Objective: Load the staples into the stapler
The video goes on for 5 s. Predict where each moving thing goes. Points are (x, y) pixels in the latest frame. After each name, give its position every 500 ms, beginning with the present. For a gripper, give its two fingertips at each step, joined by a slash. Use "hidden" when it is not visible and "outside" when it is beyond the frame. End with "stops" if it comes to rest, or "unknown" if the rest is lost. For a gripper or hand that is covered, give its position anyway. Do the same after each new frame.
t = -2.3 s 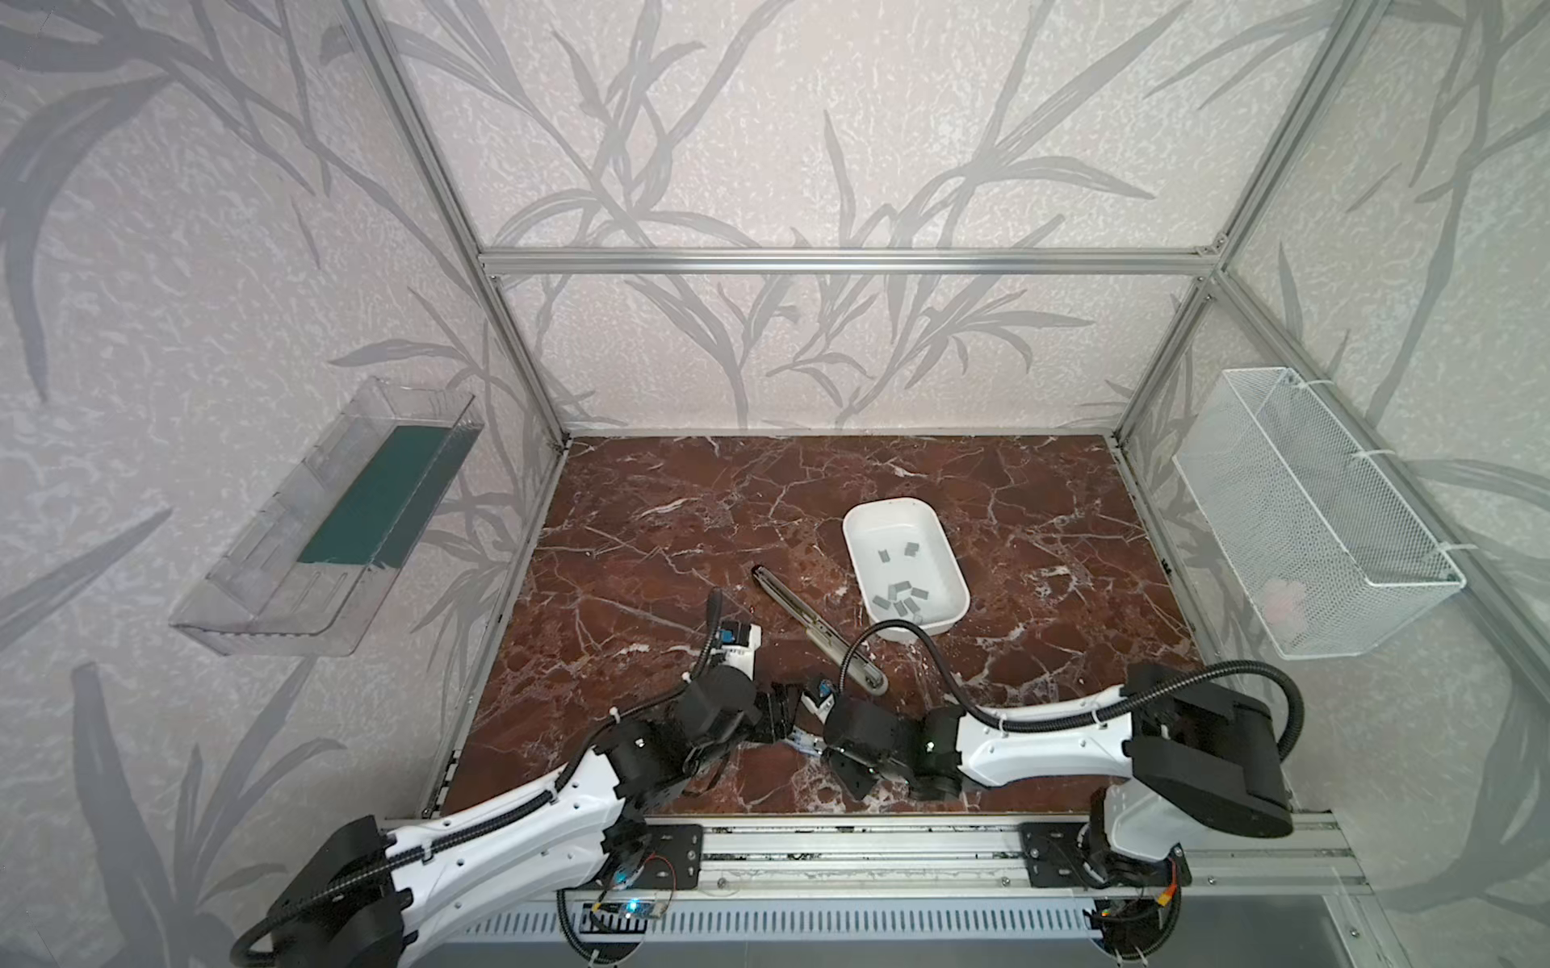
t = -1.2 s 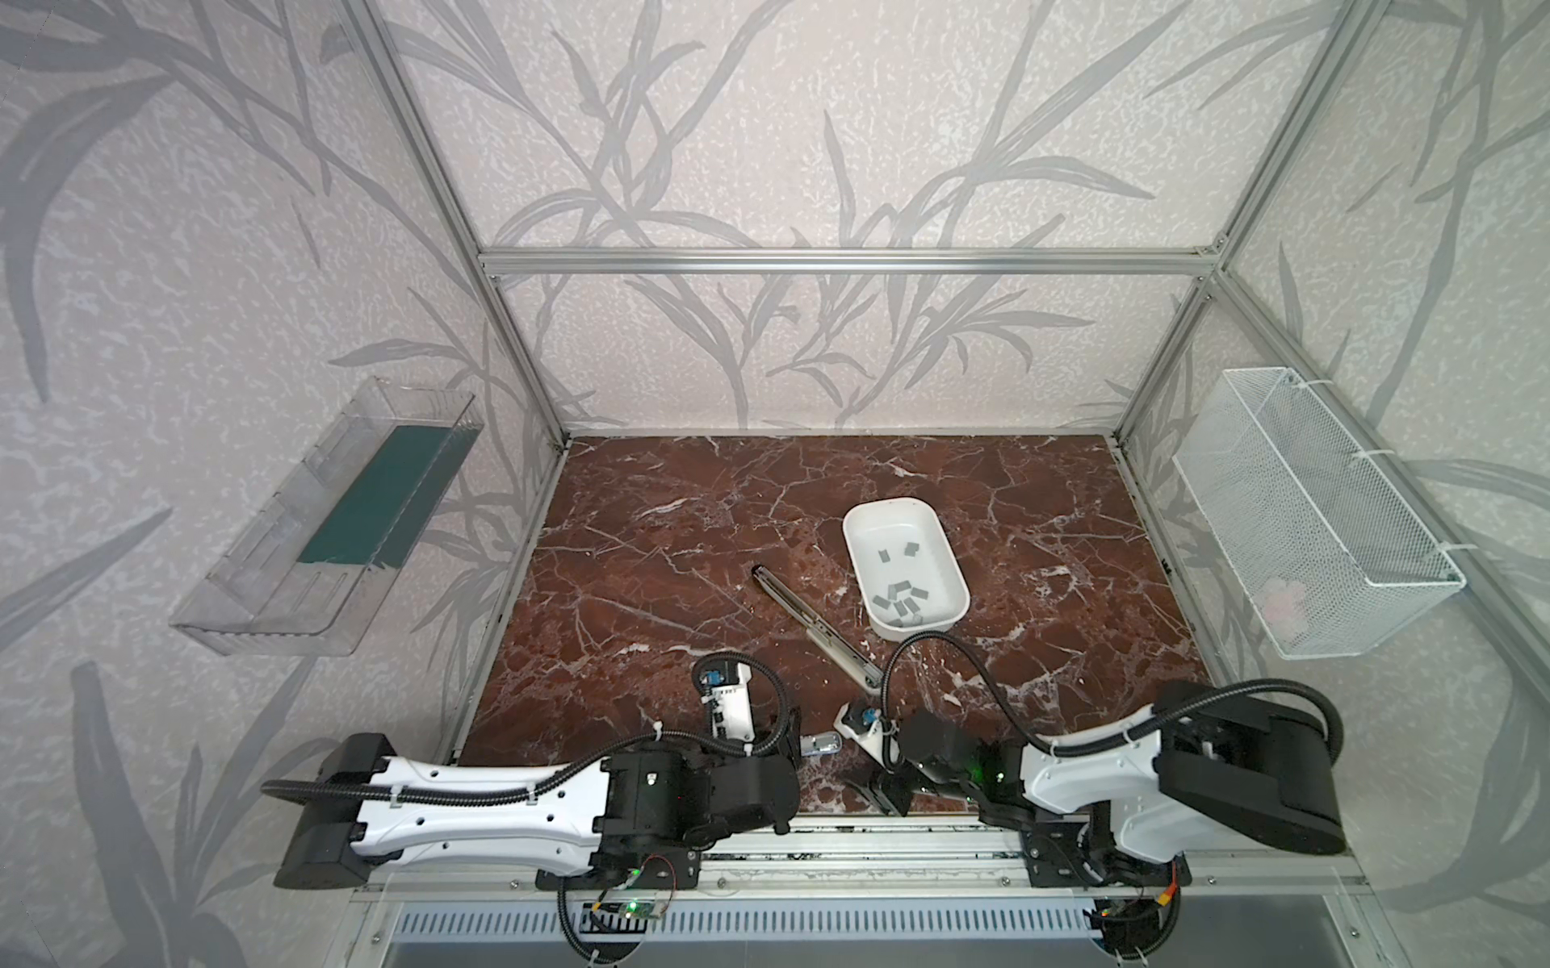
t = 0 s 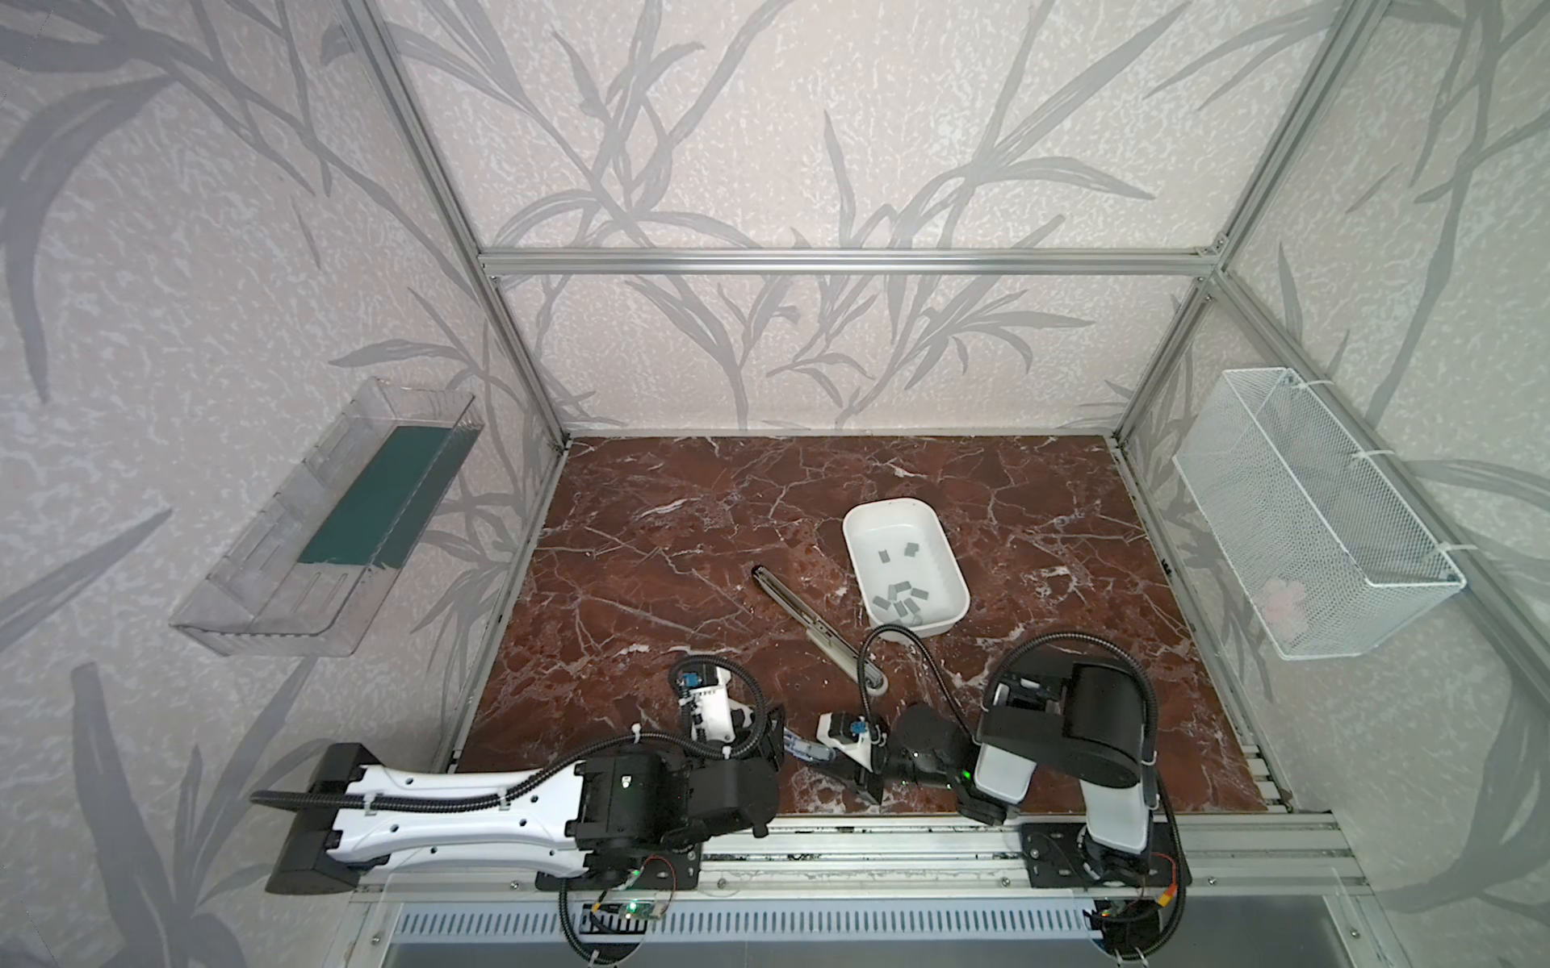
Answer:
robot's left gripper: (744, 713)/(783, 708) (755, 715)/(794, 712) (757, 714)/(796, 711) (755, 717)/(799, 713) (754, 723)/(802, 716) (775, 723)/(816, 719) (803, 722)/(831, 724) (815, 723)/(840, 726) (794, 705)/(821, 706) (798, 712)/(819, 715) (802, 720)/(822, 723)

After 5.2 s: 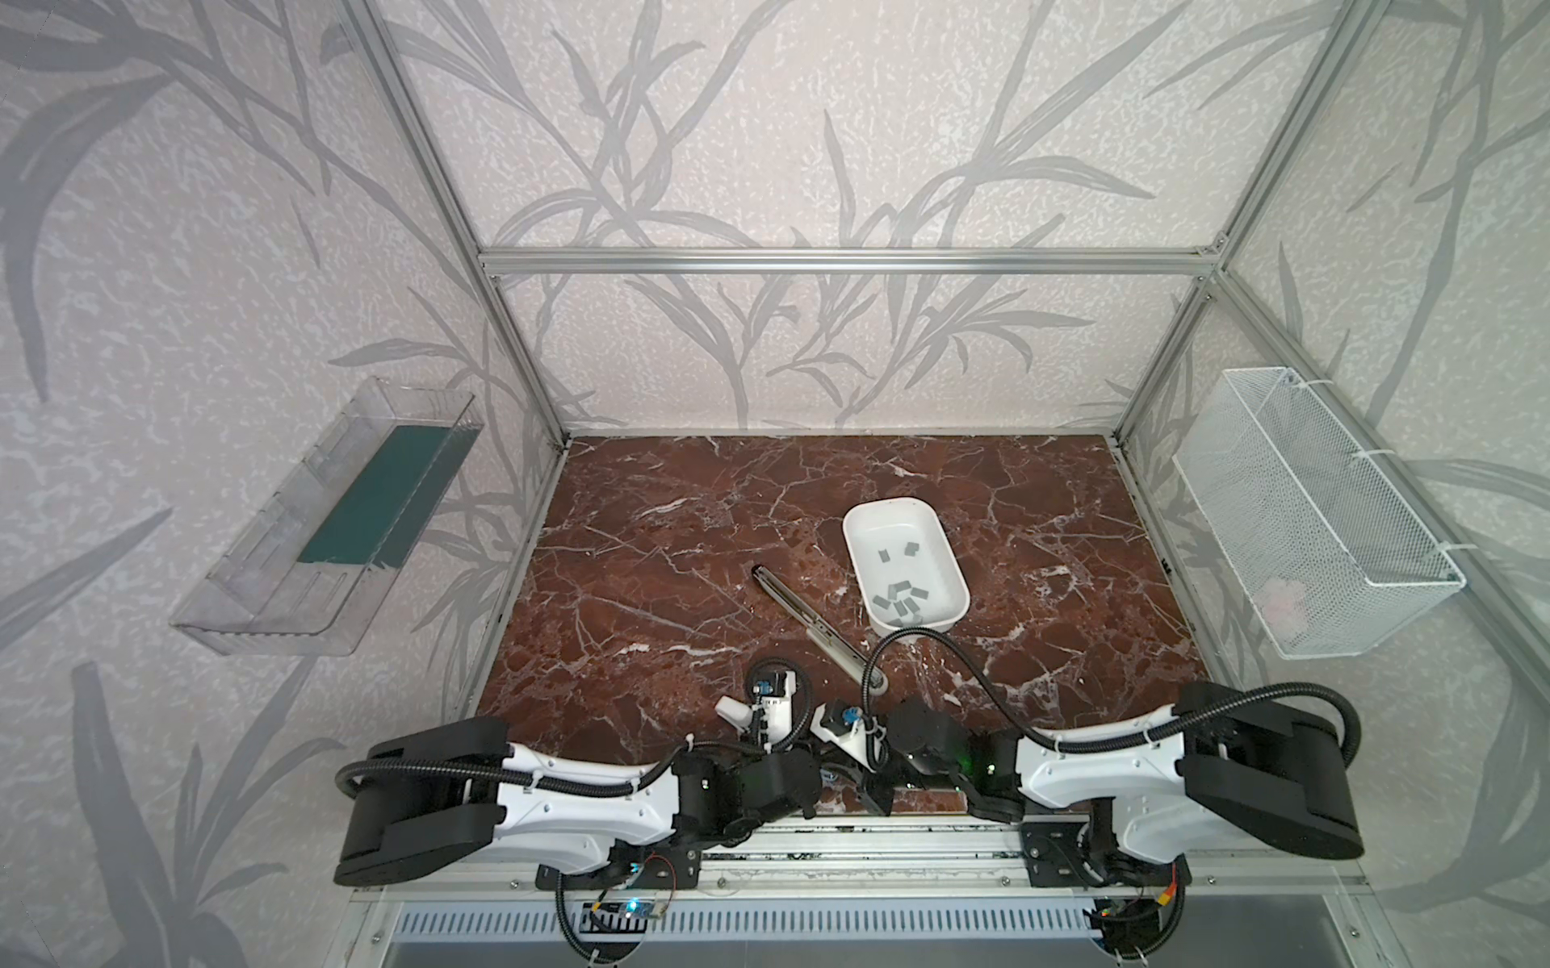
small blue stapler: hidden hidden hidden (835, 765) (833, 765) hidden (906, 711) hidden (903, 709) stops
robot's left gripper: (803, 721)/(823, 724) (806, 730)/(824, 734) (800, 710)/(821, 714) (788, 702)/(806, 704) (794, 712)/(812, 714) (799, 711)/(816, 713) (793, 705)/(811, 707) (763, 677)/(783, 678) (789, 691)/(809, 694) stops
robot's right gripper: (818, 766)/(819, 764) (824, 784)/(825, 782) (821, 772)/(822, 768) (820, 729)/(821, 727) (828, 740)/(829, 738) (816, 751)/(817, 749) (819, 751)/(825, 746) (840, 683)/(868, 668) (878, 715)/(926, 679) (868, 724)/(912, 685) (880, 736)/(920, 699)

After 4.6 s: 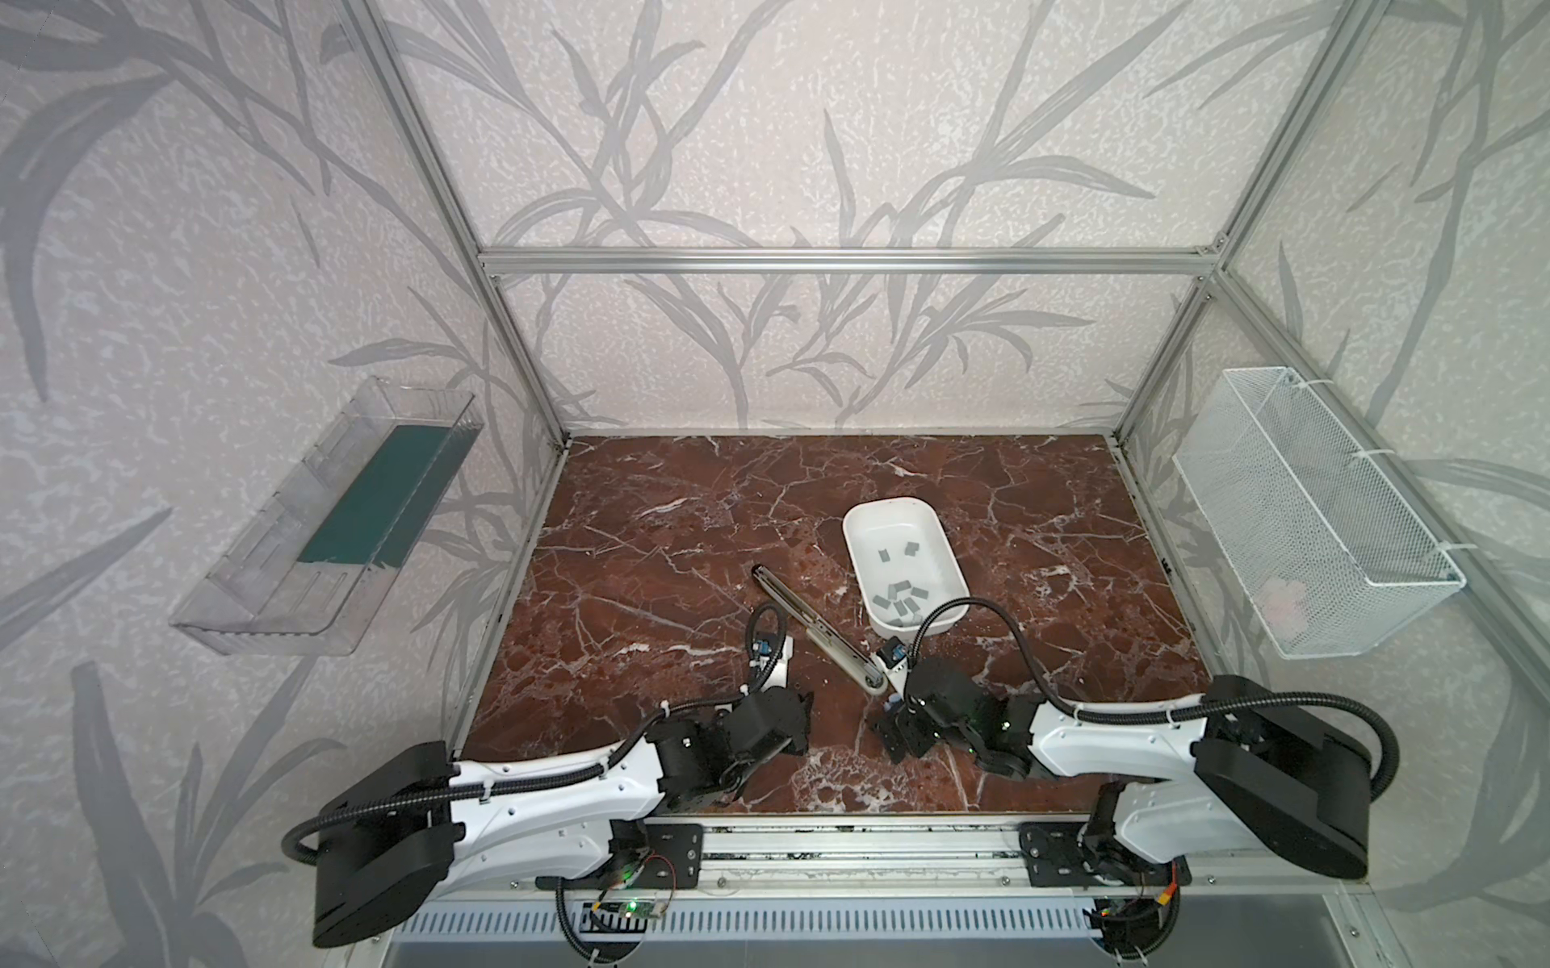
small blue stapler: (899, 711) (895, 713) (890, 714) (889, 714) hidden (826, 711) hidden (840, 709) hidden hidden (806, 715)
robot's left gripper: (792, 691)/(812, 695) (796, 690)/(816, 694) (797, 690)/(816, 693) (797, 689)/(816, 693) (722, 658)/(744, 652) (710, 670)/(732, 664) (714, 652)/(736, 646) (717, 656)/(739, 651) (718, 656)/(740, 651) (701, 653)/(724, 648) (676, 642)/(699, 633)
robot's right gripper: (867, 724)/(910, 686) (881, 736)/(919, 701) (881, 734)/(902, 713) (885, 736)/(899, 722) (832, 726)/(846, 708) (823, 746)/(840, 707) (810, 730)/(840, 684) (838, 753)/(873, 707) (835, 735)/(860, 701) (803, 729)/(817, 705) (825, 735)/(827, 714)

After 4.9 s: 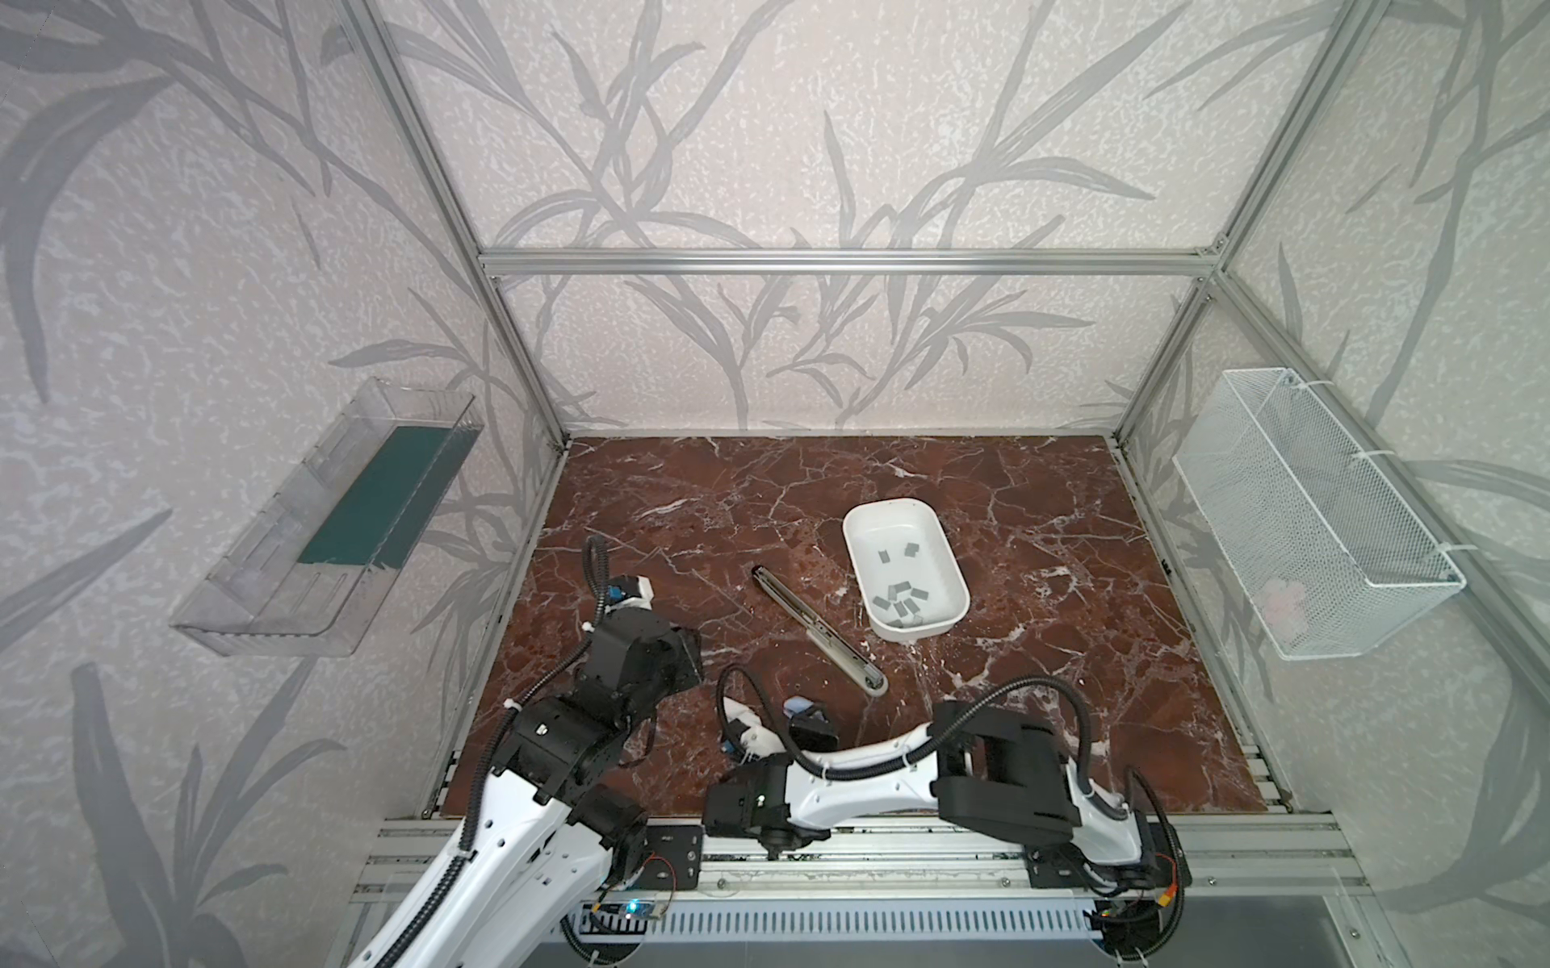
long beige stapler: (819, 629) (819, 629) (819, 629) (819, 629) (818, 629) (812, 630) (806, 635) (809, 643) (814, 654) (820, 666) (828, 675)
small blue stapler: (804, 711) (814, 731) stops
robot's left gripper: (676, 642)/(700, 634) (679, 642)/(702, 634) (686, 631)/(709, 623) (722, 597)/(745, 589) (740, 586)/(771, 577) (750, 602)/(779, 590) (763, 612)/(791, 593) (766, 592)/(792, 573) (758, 569)/(783, 554) (782, 580)/(809, 582) (795, 593)/(822, 601)
robot's right gripper: (816, 730)/(822, 708) (835, 745)/(830, 717) (839, 788)/(844, 718) (863, 696)/(911, 649) (847, 688)/(886, 653) (851, 682)/(863, 671) (840, 685)/(847, 679) (833, 679)/(840, 673) (828, 688)/(835, 681) stops

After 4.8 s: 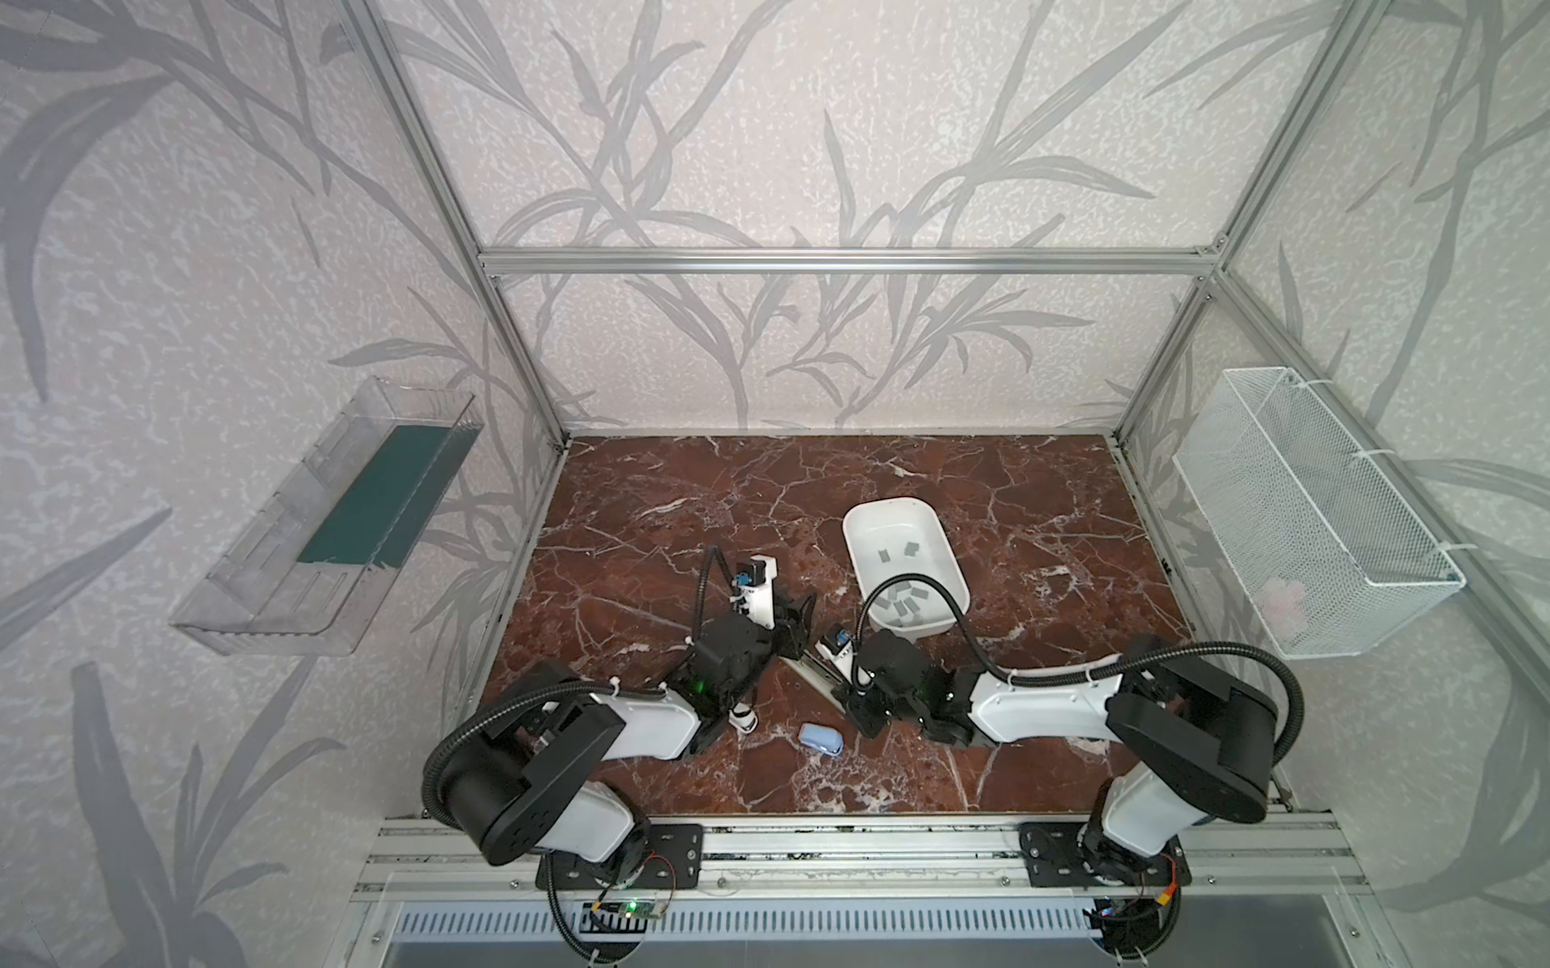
long beige stapler: (823, 673) (836, 678) (848, 683) (855, 686) stops
robot's left gripper: (791, 591)/(817, 597) (799, 595)/(826, 604) (831, 605)/(857, 618) (841, 607)/(866, 622) (846, 609)/(870, 624) (848, 617)/(882, 642) (831, 615)/(882, 649) (844, 645)/(884, 695) (839, 650)/(879, 705) (828, 630)/(861, 650) (843, 641)/(869, 655)
robot's right gripper: (833, 694)/(840, 687) (836, 695)/(842, 688) (846, 707)/(860, 690) (866, 712)/(880, 693) (876, 715)/(884, 705) (873, 711)/(879, 704) (873, 710)/(879, 703) (872, 709)/(881, 698) (874, 711)/(891, 690) (891, 683)/(898, 676) (869, 696)/(871, 695)

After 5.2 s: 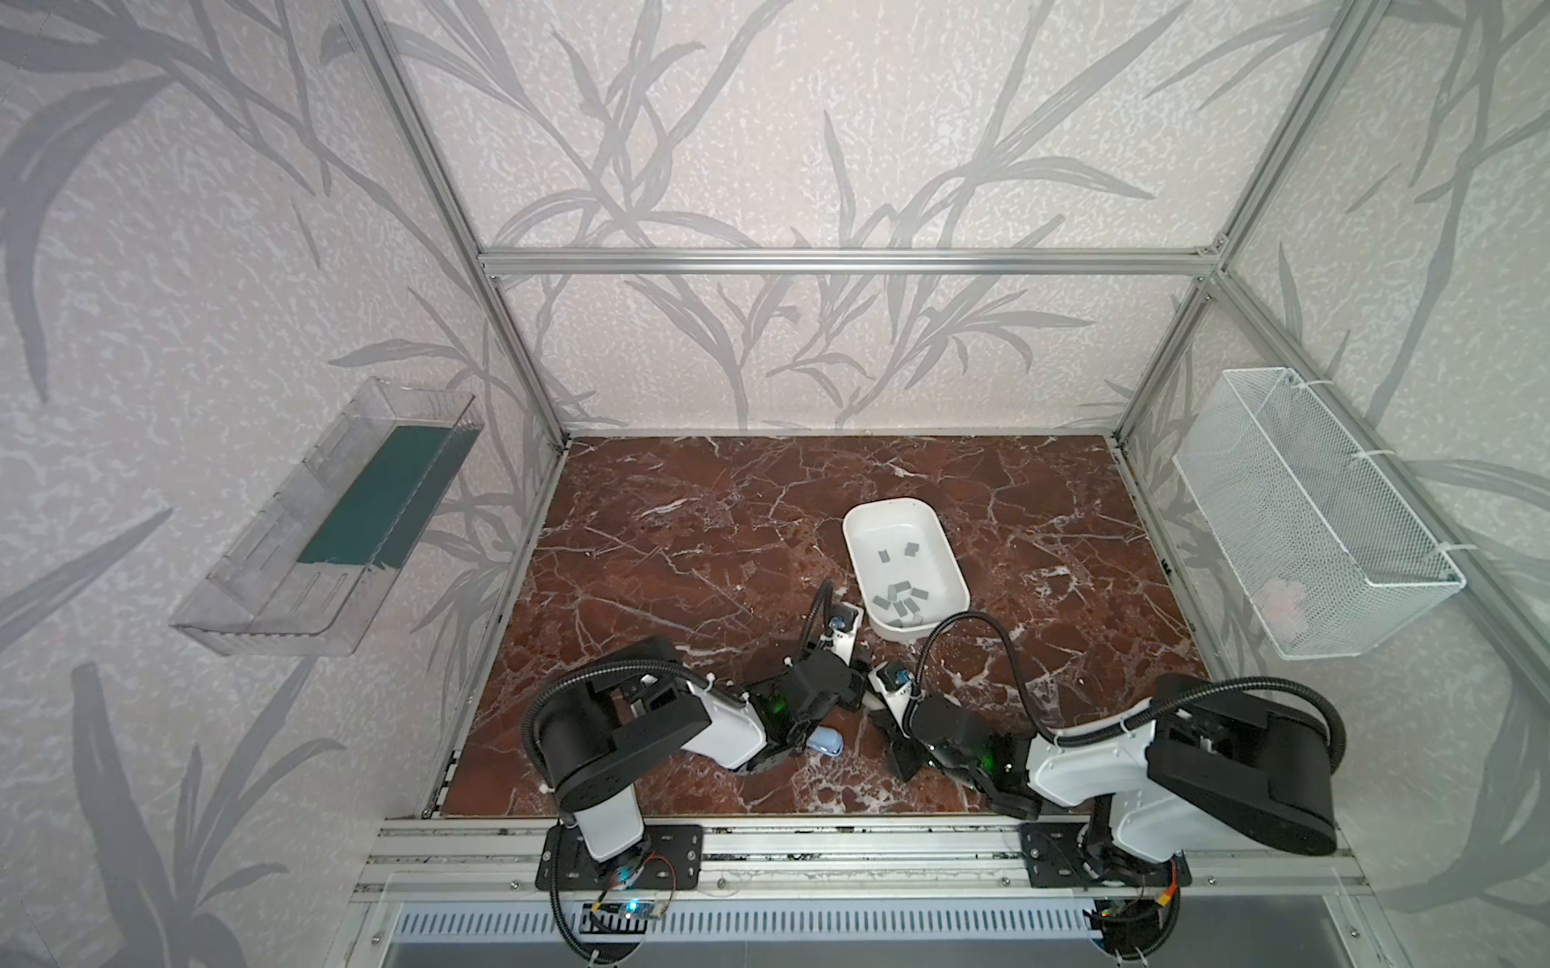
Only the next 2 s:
robot's left gripper: (847, 639)/(873, 652) (784, 558)/(823, 565) (601, 574)/(662, 558) (585, 593)/(644, 577) (593, 575)/(652, 561)
robot's right gripper: (872, 718)/(873, 717) (864, 644)/(913, 619) (1087, 606)/(1153, 638) (1028, 558)/(1090, 568) (1005, 566)/(1065, 566)

